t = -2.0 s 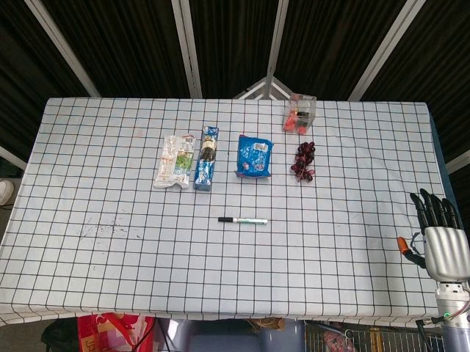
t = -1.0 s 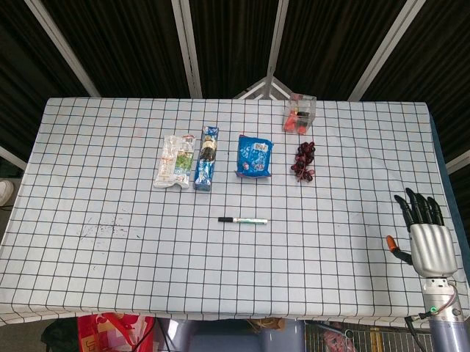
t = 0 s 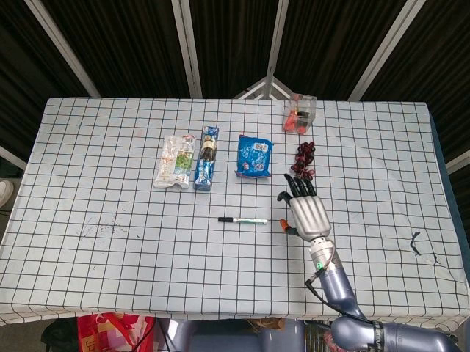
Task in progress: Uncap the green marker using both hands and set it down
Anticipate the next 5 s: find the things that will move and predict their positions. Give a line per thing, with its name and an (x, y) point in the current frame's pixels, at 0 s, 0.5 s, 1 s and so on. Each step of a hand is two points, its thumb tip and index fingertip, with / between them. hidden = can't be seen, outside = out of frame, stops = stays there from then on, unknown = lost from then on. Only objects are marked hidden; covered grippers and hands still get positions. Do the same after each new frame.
white and green marker: (246, 221) (246, 221) (246, 221) (246, 221) (246, 221) (246, 221) (246, 221) (245, 221) (244, 221) (241, 220) (233, 222)
black marker cap: (225, 219) (225, 219) (225, 219) (225, 219) (225, 219) (225, 219) (225, 219) (224, 219) (223, 218) (219, 217) (209, 220)
right robot hand: (283, 220)/(279, 199) (268, 221)/(266, 203) (264, 224)/(263, 208) (261, 227)/(259, 211) (259, 227)/(258, 213) (259, 227)/(257, 215) (257, 227)/(257, 218) (256, 227)/(256, 218) (255, 226)/(256, 218) (253, 225)/(254, 217) (247, 228)/(247, 218)

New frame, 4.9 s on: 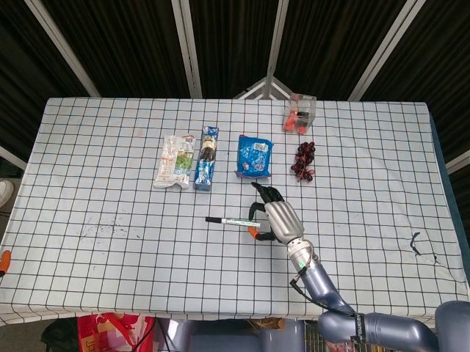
white and green marker: (237, 222) (217, 223) (199, 220) (186, 222) (182, 221) (184, 221) (187, 221) (191, 220) stops
black marker cap: (213, 219) (192, 224) (173, 220) (160, 221) (156, 221) (158, 222) (162, 225) (169, 223) (172, 223) stops
left robot hand: (7, 252)/(0, 213) (56, 239)/(51, 202) (91, 231)/(90, 199) (113, 227)/(114, 200) (132, 227)/(135, 203) (144, 225)/(148, 205) (153, 228)/(158, 210) (155, 229)/(160, 211) (153, 229)/(157, 211) (163, 231)/(167, 213) (172, 231)/(175, 214)
right robot hand: (250, 228)/(250, 219) (232, 227)/(231, 217) (214, 225)/(213, 214) (201, 226)/(201, 216) (196, 226)/(197, 216) (198, 227)/(199, 216) (199, 225)/(200, 215) stops

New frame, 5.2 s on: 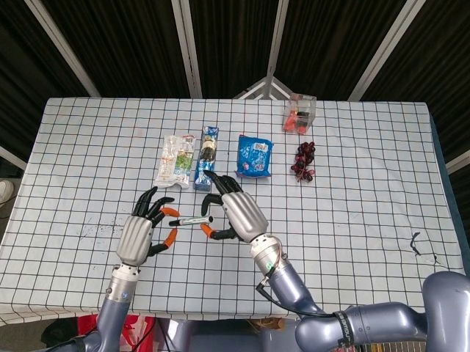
white and green marker: (194, 221) (195, 221) (196, 221) (195, 221) (196, 221) (198, 221) (198, 220) (199, 220) (201, 219) (213, 217) (233, 213)
black marker cap: (174, 223) (175, 224) (175, 224) (171, 226) (172, 225) (175, 224) (175, 223) (175, 222) (173, 221) (161, 219) (144, 216)
left robot hand: (175, 230)/(178, 215) (178, 229)/(180, 219) (175, 229)/(177, 219) (175, 228)/(176, 221) (174, 228)/(176, 219) (176, 228)/(180, 211) (177, 227)/(179, 217) (176, 226)/(178, 217) (173, 225)/(175, 217) (161, 223)/(163, 214) (144, 221)/(144, 209)
right robot hand: (203, 225)/(203, 214) (203, 225)/(205, 214) (205, 225)/(206, 214) (205, 225)/(206, 214) (207, 225)/(208, 214) (208, 225)/(209, 214) (209, 224)/(209, 213) (209, 224)/(211, 213) (211, 223)/(212, 213) (223, 220)/(224, 211) (242, 216)/(243, 207)

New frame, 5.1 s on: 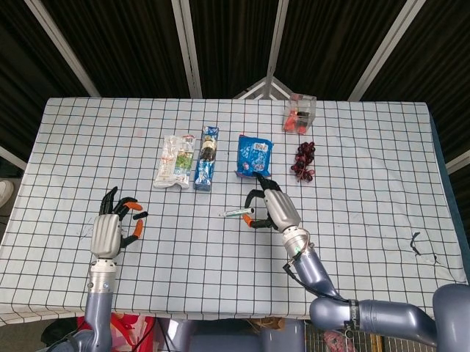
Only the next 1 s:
white and green marker: (236, 213) (239, 224) (241, 233)
black marker cap: (140, 216) (160, 206) (175, 191)
left robot hand: (140, 221)/(140, 208) (97, 230)/(87, 198) (40, 238)/(21, 199)
right robot hand: (245, 216)/(247, 207) (290, 217)/(295, 194) (344, 213)/(355, 172)

